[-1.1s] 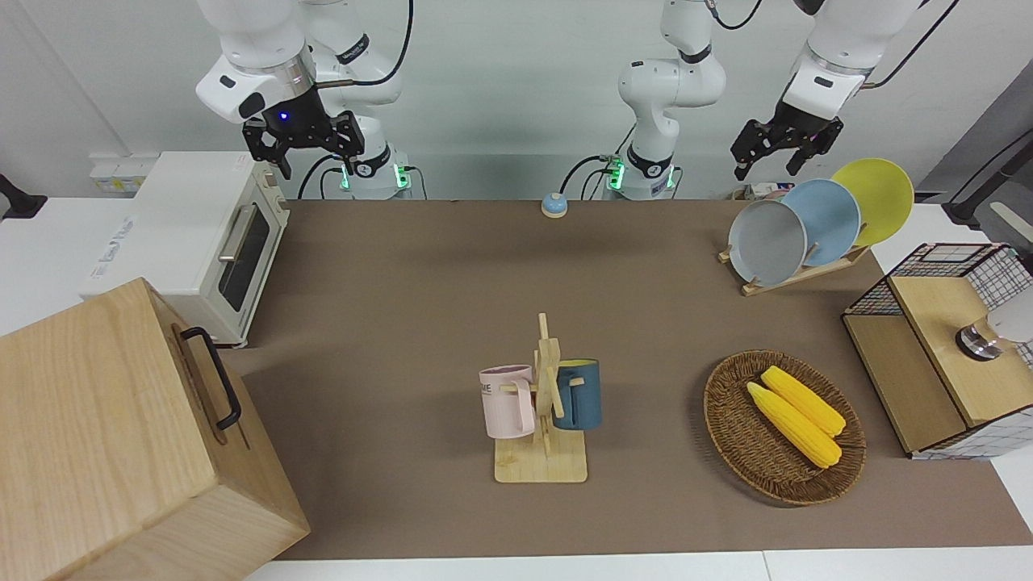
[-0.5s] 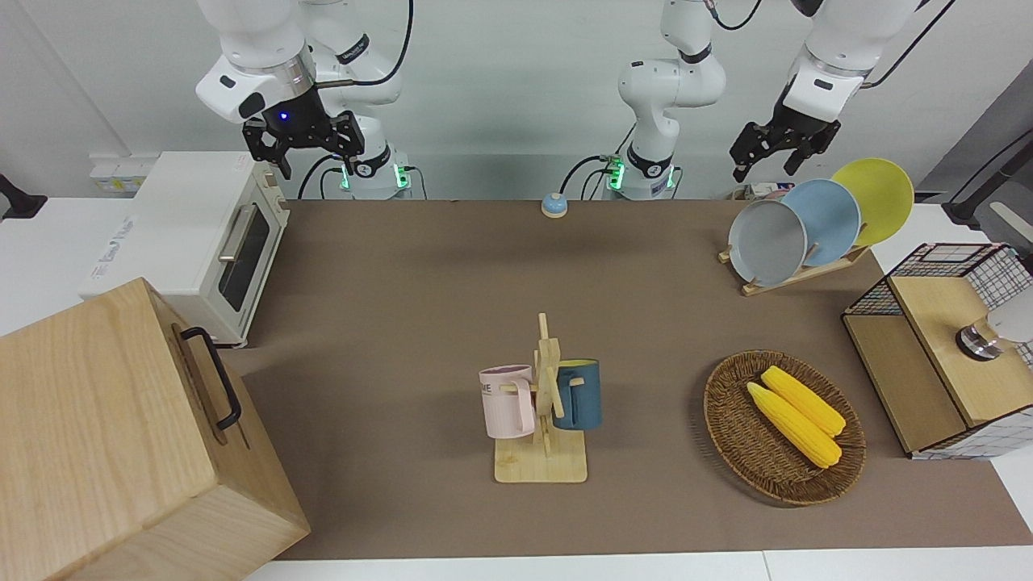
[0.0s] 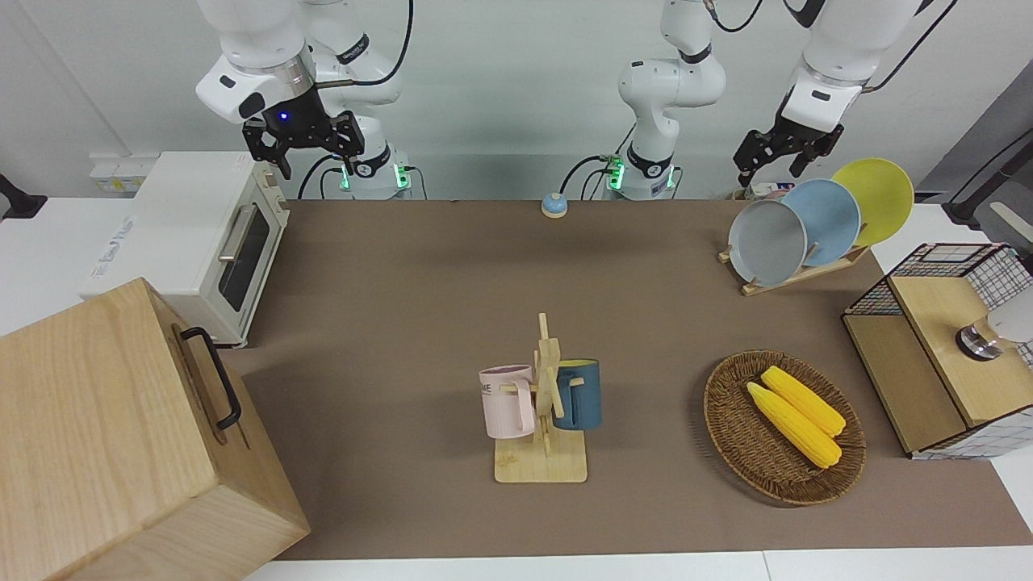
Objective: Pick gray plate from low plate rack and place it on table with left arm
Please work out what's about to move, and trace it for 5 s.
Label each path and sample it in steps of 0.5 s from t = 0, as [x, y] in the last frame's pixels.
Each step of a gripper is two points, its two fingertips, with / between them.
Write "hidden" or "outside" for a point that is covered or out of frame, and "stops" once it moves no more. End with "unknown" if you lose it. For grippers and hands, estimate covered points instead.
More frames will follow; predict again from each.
gray plate: [767, 244] [767, 244] [767, 244] [767, 244] [767, 243] [764, 239] [744, 233] [723, 227] [695, 236] [667, 254] [652, 262]
robot's left gripper: [746, 183]/[793, 173] [762, 191]/[813, 179] [767, 210]/[817, 198] [779, 215]/[824, 202] [783, 221]/[804, 215] [799, 215]/[804, 214] [813, 198]/[818, 196] [777, 193]/[782, 192] [730, 219]/[734, 218] [697, 236]/[701, 236] [679, 244]/[698, 242]

